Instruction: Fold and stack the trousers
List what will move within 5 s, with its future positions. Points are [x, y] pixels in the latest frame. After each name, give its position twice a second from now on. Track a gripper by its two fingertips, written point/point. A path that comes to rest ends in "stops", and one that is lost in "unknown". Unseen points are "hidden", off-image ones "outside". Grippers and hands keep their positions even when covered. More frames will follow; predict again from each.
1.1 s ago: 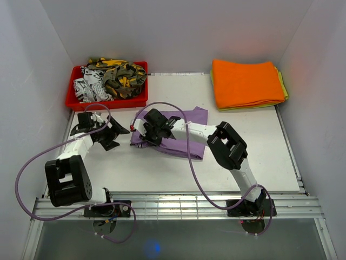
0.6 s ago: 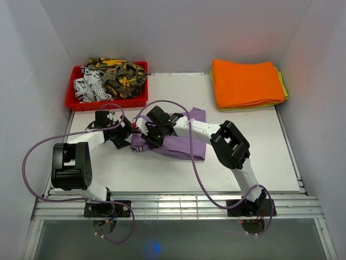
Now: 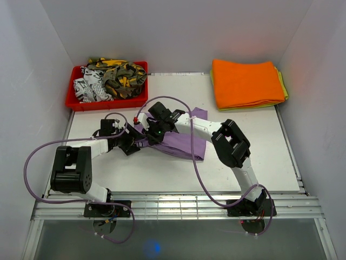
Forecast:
purple trousers: [174, 133] [174, 133] [174, 133] [174, 133] [174, 133] [180, 123] [187, 107] [206, 74] [232, 69] [241, 80] [241, 82]
robot's left gripper: [140, 148]/[146, 138] [144, 145]/[145, 144] [146, 143]/[146, 142] [145, 143]/[146, 142] [145, 142]/[145, 141] [153, 129]/[154, 128] [163, 113]/[165, 113] [180, 75]/[181, 75] [215, 80]/[216, 80] [221, 95]/[222, 95] [201, 89]/[213, 92]
robot's right gripper: [150, 144]/[150, 143] [154, 152]/[157, 144] [198, 132]/[211, 129] [203, 151]/[214, 157] [199, 151]/[200, 151] [206, 128]/[206, 128] [214, 113]/[214, 113] [240, 71]/[240, 70] [275, 66]/[275, 66] [278, 83]/[278, 83] [278, 87]/[294, 81]

